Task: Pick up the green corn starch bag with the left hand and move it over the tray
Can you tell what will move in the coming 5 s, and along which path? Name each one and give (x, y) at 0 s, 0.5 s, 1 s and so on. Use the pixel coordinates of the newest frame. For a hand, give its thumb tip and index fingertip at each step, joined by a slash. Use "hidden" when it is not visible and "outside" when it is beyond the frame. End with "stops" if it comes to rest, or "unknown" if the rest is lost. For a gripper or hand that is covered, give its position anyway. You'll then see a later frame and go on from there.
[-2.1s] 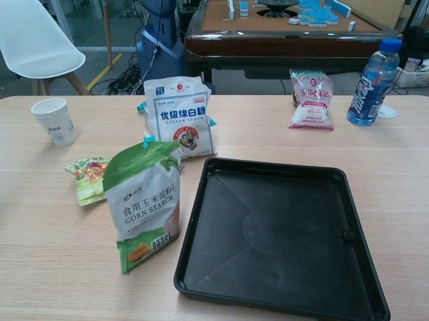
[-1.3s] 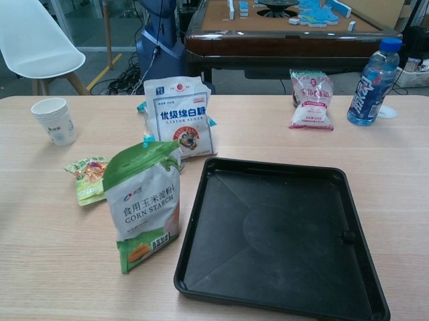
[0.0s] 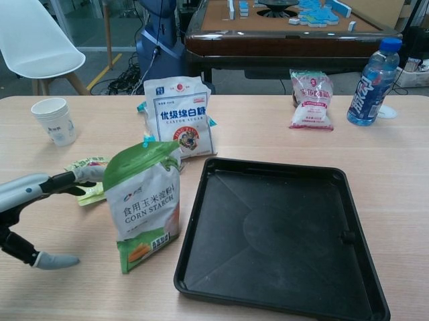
green and white corn starch bag: (143, 203) (143, 203) (143, 203) (146, 208) (133, 206) (140, 188) (160, 190) (170, 204) (171, 211) (159, 206) (152, 201)
left five-fingered robot hand: (78, 261)/(111, 173) (127, 255)/(146, 177) (158, 245)/(165, 182) (159, 253)/(165, 197) (145, 242)/(156, 192) (148, 223)/(161, 179) (159, 217)/(181, 182) (163, 212)/(188, 182) (163, 201)/(186, 173) (157, 196)/(182, 165) (151, 196)/(176, 162)

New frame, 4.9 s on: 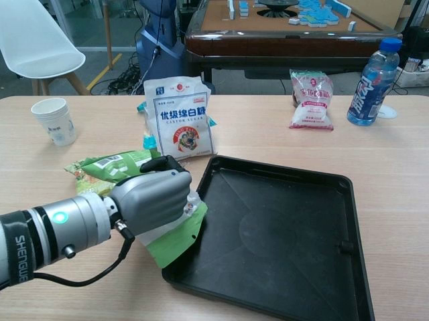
green and white corn starch bag: (149, 203) (162, 198) (154, 204) (164, 198) (170, 186) (160, 164) (150, 154) (159, 175) (171, 183) (171, 189) (175, 193)
black plastic tray: (274, 239) (273, 239) (273, 239) (273, 239) (273, 239) (273, 239) (273, 239) (273, 239) (281, 239) (285, 239) (290, 239)
left five-fingered robot hand: (147, 199)/(173, 165) (160, 190)/(185, 155) (153, 196)/(178, 164) (159, 187)/(183, 152) (165, 188)/(183, 156) (164, 187)/(176, 147) (161, 187)/(167, 140) (171, 207)/(177, 160) (182, 214)/(188, 167) (182, 220)/(188, 173) (180, 227)/(188, 175)

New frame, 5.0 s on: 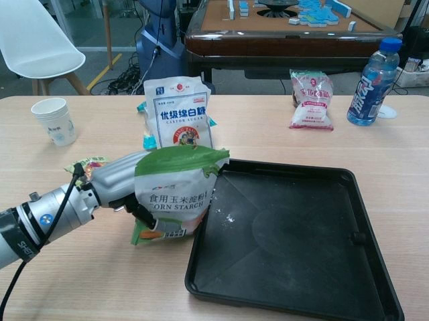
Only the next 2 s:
green and white corn starch bag: (175, 193) (169, 194) (165, 199) stops
left five-fingered robot hand: (180, 227)/(188, 175) (161, 226)/(173, 164) (146, 234)/(157, 163) (136, 235)/(151, 163) (124, 227)/(143, 155)

